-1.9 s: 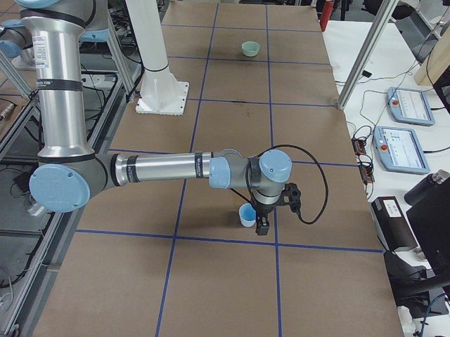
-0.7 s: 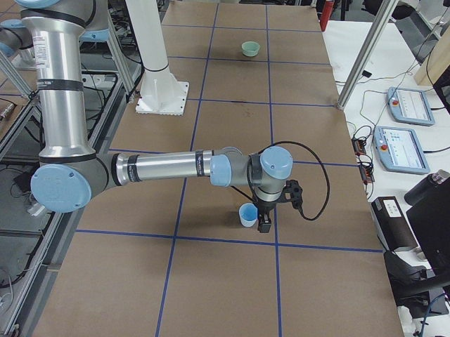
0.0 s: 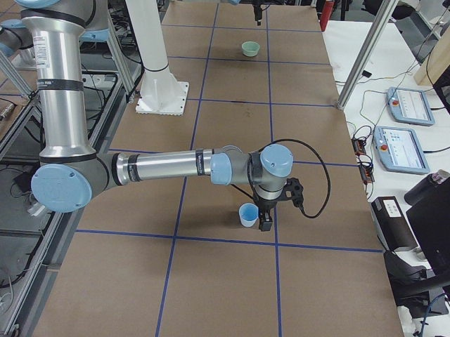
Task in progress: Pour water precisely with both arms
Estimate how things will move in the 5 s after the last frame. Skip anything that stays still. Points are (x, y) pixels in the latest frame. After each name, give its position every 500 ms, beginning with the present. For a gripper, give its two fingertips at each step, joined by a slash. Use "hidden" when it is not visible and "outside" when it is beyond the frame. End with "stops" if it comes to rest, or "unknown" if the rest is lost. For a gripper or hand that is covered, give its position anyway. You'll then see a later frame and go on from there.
pale green bowl: (250, 48) (250, 48) (250, 48) (249, 48) (249, 46) (263, 36) (265, 51) (265, 72) (264, 94) (264, 98) (264, 98)
robot's left gripper: (252, 24)/(254, 28) (246, 38)/(248, 43) (244, 43)/(245, 49) (244, 46)/(245, 50) (243, 47)/(244, 47) (255, 36)/(255, 36) (261, 45)/(261, 45) (256, 81)/(256, 81) (256, 94)/(257, 94) (254, 91)/(258, 94) (260, 67)/(269, 72)
robot's right gripper: (258, 204)/(262, 227) (258, 204)/(261, 227) (258, 204)/(261, 227) (258, 204)/(261, 227) (258, 204)/(261, 227) (259, 204)/(262, 228) (259, 205)/(263, 229) (260, 205)/(263, 229) (261, 204)/(264, 228) (262, 201)/(266, 225) (271, 193)/(277, 216)

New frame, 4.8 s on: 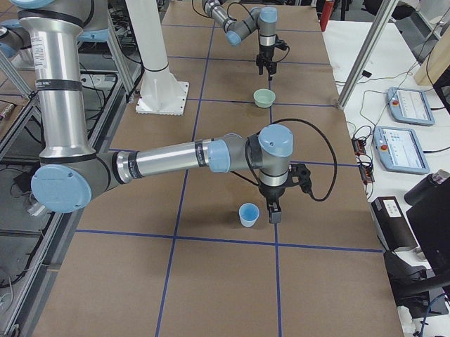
robot's left gripper: (258, 77)/(266, 82) (261, 62)/(271, 67) (261, 60)/(271, 65) (260, 61)/(270, 65) stops
robot's right gripper: (267, 197)/(273, 221) (263, 194)/(268, 216) (240, 197)/(237, 218) (233, 196)/(228, 216) (233, 202)/(227, 219) (235, 200)/(229, 217) (241, 204)/(235, 221) (242, 210)/(238, 228) (244, 206)/(240, 224) (245, 203)/(243, 220) (246, 202)/(244, 219)

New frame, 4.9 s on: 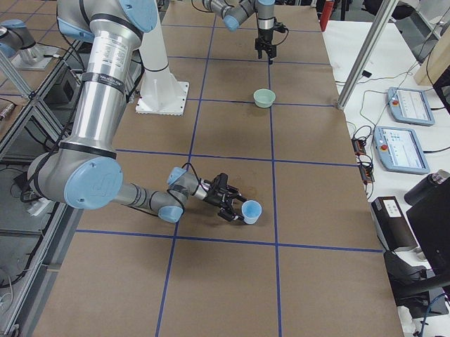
light blue cup: (251, 212) (251, 212) (251, 212) (254, 212) (260, 211) (266, 208) (275, 181) (283, 154) (277, 131) (268, 110) (258, 92)
robot's left gripper: (257, 61)/(267, 67) (257, 61)/(267, 67) (257, 61)/(267, 67) (257, 62)/(266, 67) (257, 61)/(267, 67) (257, 60)/(266, 65) (256, 51)/(263, 56) (253, 38)/(256, 45) (251, 31)/(253, 38) (252, 23)/(254, 30) (252, 22)/(254, 29)
robot's right gripper: (246, 202)/(244, 219) (248, 204)/(245, 221) (251, 206)/(248, 223) (254, 209)/(251, 226) (259, 208)/(257, 224) (271, 208)/(270, 221) (283, 185)/(287, 197) (282, 151)/(291, 160) (274, 128)/(285, 134) (267, 108)/(277, 113) (256, 91)/(264, 96)

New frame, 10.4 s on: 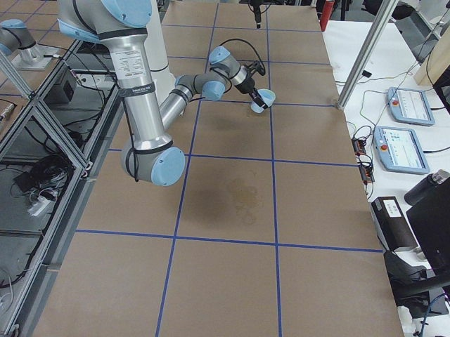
light blue cup: (263, 100) (250, 128) (239, 145) (228, 156) (225, 161) (224, 164) stops
robot's right gripper: (262, 101)/(266, 108) (255, 128)/(253, 137) (242, 147)/(238, 157) (233, 155)/(229, 166) (230, 159)/(227, 170) (230, 162)/(227, 173) (230, 159)/(226, 173) (231, 157)/(226, 171) (231, 153)/(226, 167) (232, 143)/(228, 158) (244, 131)/(241, 143)

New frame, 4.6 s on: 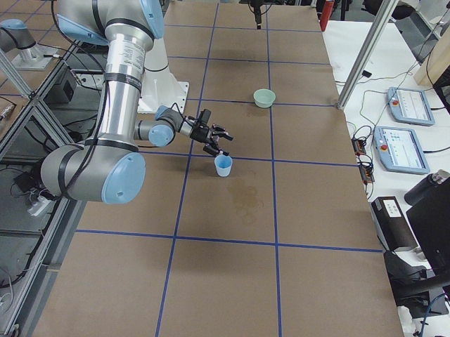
pale green bowl: (264, 98) (264, 98) (264, 98) (264, 98) (264, 98) (264, 98) (264, 98) (270, 94) (266, 73) (262, 51) (252, 45)
robot's left gripper: (253, 24)/(255, 32) (255, 26)/(257, 33) (260, 48)/(264, 54) (264, 72)/(269, 78) (260, 84)/(264, 91) (258, 90)/(262, 97) (260, 96)/(261, 98) (265, 93)/(265, 93) (266, 72)/(266, 72) (256, 50)/(256, 50) (250, 43)/(250, 44)
robot's right gripper: (234, 140)/(230, 154) (247, 128)/(244, 140) (259, 126)/(258, 138) (270, 135)/(272, 148) (278, 151)/(283, 167) (279, 166)/(284, 185) (278, 171)/(283, 191) (276, 177)/(282, 197) (269, 195)/(275, 217) (250, 214)/(254, 237) (248, 216)/(251, 239)

